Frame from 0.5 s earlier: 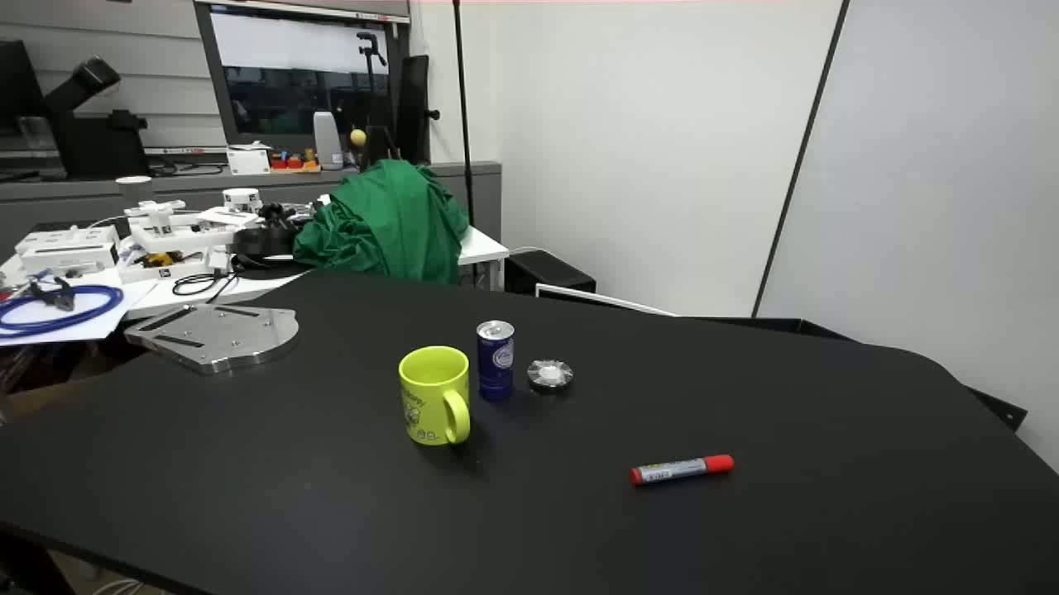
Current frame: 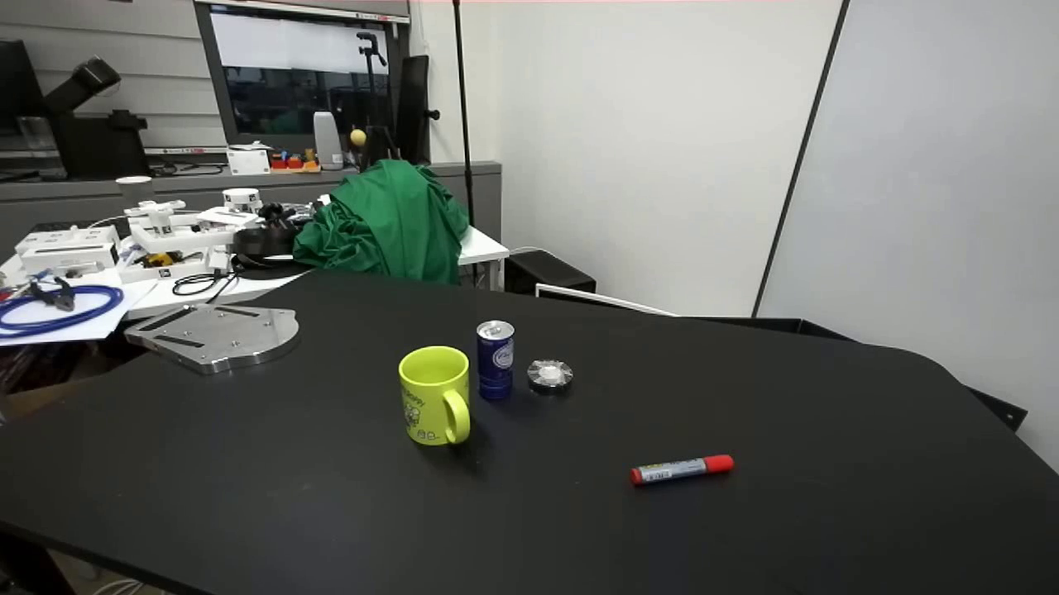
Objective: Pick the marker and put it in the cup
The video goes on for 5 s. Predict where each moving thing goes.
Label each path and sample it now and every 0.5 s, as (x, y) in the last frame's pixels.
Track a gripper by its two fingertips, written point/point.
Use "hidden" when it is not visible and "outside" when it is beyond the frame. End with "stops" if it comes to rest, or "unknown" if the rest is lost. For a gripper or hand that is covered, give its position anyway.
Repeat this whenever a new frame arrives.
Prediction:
black two-finger gripper: outside outside (430, 59)/(506, 53) (515, 79)/(588, 80) (624, 161)/(685, 184) (667, 265)/(713, 302) (665, 353)/(705, 398) (653, 410)/(693, 456) (642, 450)/(682, 493) (644, 454)/(677, 491) (647, 459)/(672, 490)

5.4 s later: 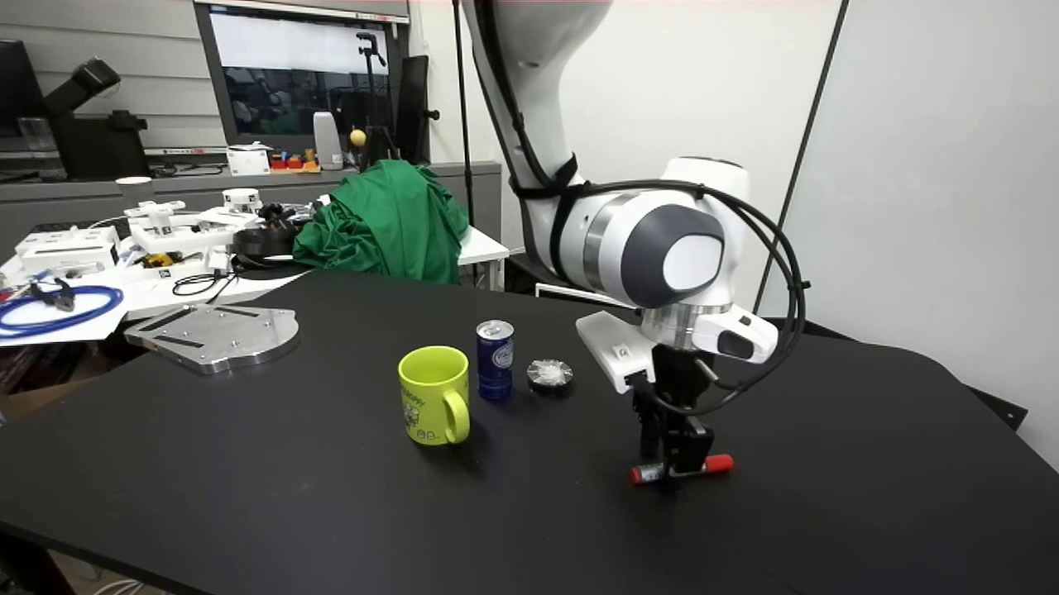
red-capped marker: (682, 469) (667, 458) (626, 432) (575, 400) (523, 351) (483, 321) (446, 321) (413, 323) (430, 351) (440, 375) (437, 374)
black two-finger gripper: (649, 463)/(668, 489) (652, 456)/(657, 469) (616, 427)/(616, 439) (569, 393)/(565, 405) (518, 342)/(513, 353) (478, 309)/(472, 319) (441, 309)/(435, 319) (408, 311)/(402, 321) (426, 338)/(420, 348) (424, 354)/(430, 366) (428, 318)/(432, 342)

